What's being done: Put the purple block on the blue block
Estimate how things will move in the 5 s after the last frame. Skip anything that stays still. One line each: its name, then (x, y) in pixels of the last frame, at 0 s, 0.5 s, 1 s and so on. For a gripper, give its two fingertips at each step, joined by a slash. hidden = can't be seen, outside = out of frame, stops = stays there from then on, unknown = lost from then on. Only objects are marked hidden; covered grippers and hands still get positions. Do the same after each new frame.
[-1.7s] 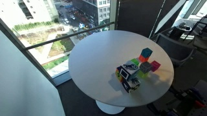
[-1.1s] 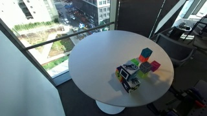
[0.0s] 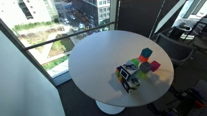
gripper: outside outside (206, 28)/(205, 34) (197, 31)/(193, 37) (192, 28)/(185, 33) (192, 29)/(185, 34) (187, 33)/(180, 38) (178, 41)/(169, 47) (169, 47)/(160, 53) (164, 53)/(155, 59) (159, 58)/(150, 64)

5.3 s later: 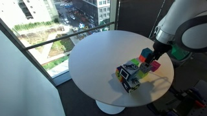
grey-purple block: (146, 67) (146, 67) (146, 67) (147, 67) (147, 68) (148, 67) (151, 61) (151, 55) (151, 51) (150, 48) (150, 46)
gripper: (156, 60)/(147, 66) (153, 60)/(144, 66) (151, 61)/(142, 66) (151, 63)/(142, 68) (149, 65)/(144, 68) (152, 64)/(146, 67) (154, 59)/(148, 62) (155, 52)/(149, 55) (154, 48)/(149, 50) (154, 45)/(149, 47) (153, 43)/(148, 45)

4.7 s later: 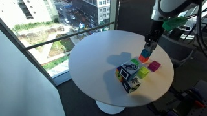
gripper: (154, 44)/(148, 46) (153, 43)/(148, 45) (153, 43)/(148, 46) (155, 42)/(150, 45) (154, 42)/(149, 45) (153, 44)/(148, 46) (153, 45)/(148, 47) (154, 43)/(146, 46) (158, 37)/(148, 41) (165, 32)/(155, 36) (175, 30)/(164, 34)

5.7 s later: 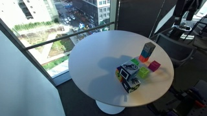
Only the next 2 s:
gripper: (189, 21)/(178, 25) (195, 12)/(184, 15) (195, 3)/(185, 5) stops

